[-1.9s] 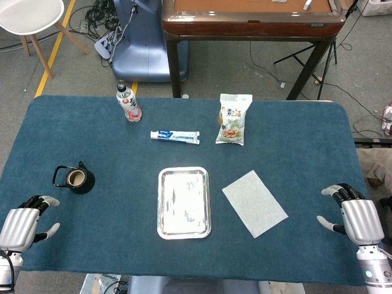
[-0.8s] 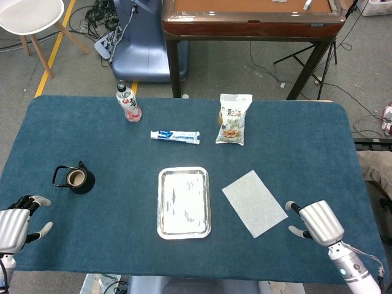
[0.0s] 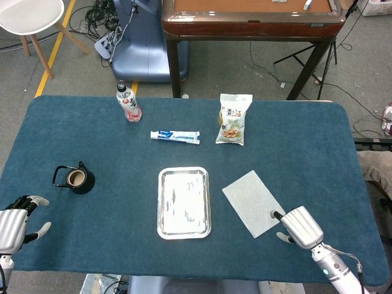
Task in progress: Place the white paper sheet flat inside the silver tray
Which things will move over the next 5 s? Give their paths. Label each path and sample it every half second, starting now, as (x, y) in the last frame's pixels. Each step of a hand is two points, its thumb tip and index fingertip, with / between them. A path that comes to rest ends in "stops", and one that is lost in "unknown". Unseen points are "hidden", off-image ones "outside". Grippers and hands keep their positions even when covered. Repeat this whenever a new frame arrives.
white paper sheet: (255, 204) (255, 204) (255, 204) (255, 204) (254, 202) (253, 199) (253, 197) (253, 196) (251, 192) (245, 188) (227, 185)
right robot hand: (277, 233)/(272, 216) (271, 236)/(266, 219) (265, 236)/(259, 221) (261, 236)/(256, 220) (258, 233)/(254, 217) (255, 229)/(252, 216) (253, 225)/(251, 215) (253, 222)/(252, 214) (254, 214)/(254, 208) (249, 204)/(250, 199) (234, 198)/(234, 192)

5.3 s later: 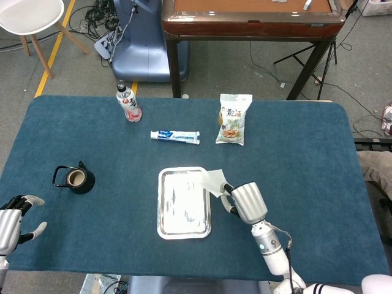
white paper sheet: (213, 184) (197, 186) (190, 188) (185, 190) (183, 192) (183, 196) stops
right robot hand: (222, 195)/(222, 190) (206, 201)/(206, 195) (199, 202)/(199, 197) (195, 201)/(195, 195) (194, 202)/(194, 196) (195, 211)/(195, 195) (194, 213)/(191, 196) (194, 208)/(188, 195) (197, 203)/(189, 187) (197, 202)/(191, 188) (194, 205)/(187, 192)

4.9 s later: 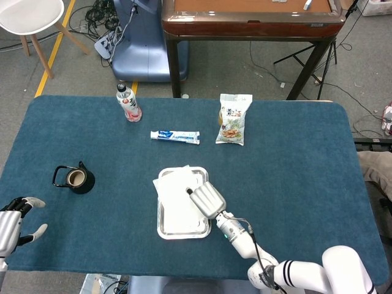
right robot hand: (194, 205)/(187, 191) (190, 208)/(183, 196) (191, 209)/(183, 197) (192, 209)/(184, 196) (194, 209)/(187, 195) (194, 209)/(187, 194) (192, 211)/(186, 196) (189, 213)/(183, 197) (188, 208)/(180, 192) (185, 201)/(177, 185) (181, 200)/(173, 186)

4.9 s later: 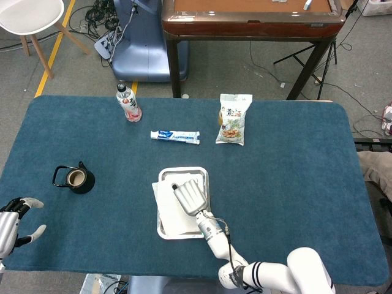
right robot hand: (181, 200)/(173, 186) (180, 200)/(173, 185) (181, 200)/(175, 185) (183, 199)/(177, 184) (186, 198)/(181, 183) (189, 197)/(185, 181) (192, 196)/(188, 180) stops

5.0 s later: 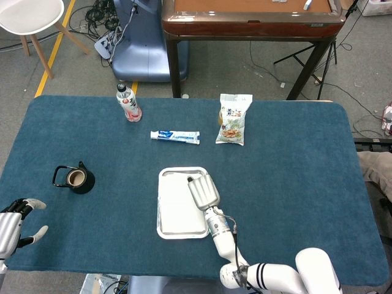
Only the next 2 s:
left robot hand: (47, 227)/(46, 207) (49, 227)/(48, 208) (55, 230)/(55, 210) (61, 232)/(62, 212) (65, 232)/(66, 213)
right robot hand: (194, 195)/(189, 179) (204, 195)/(197, 176) (238, 197)/(233, 179) (279, 212)/(281, 192) (298, 219)/(303, 202)

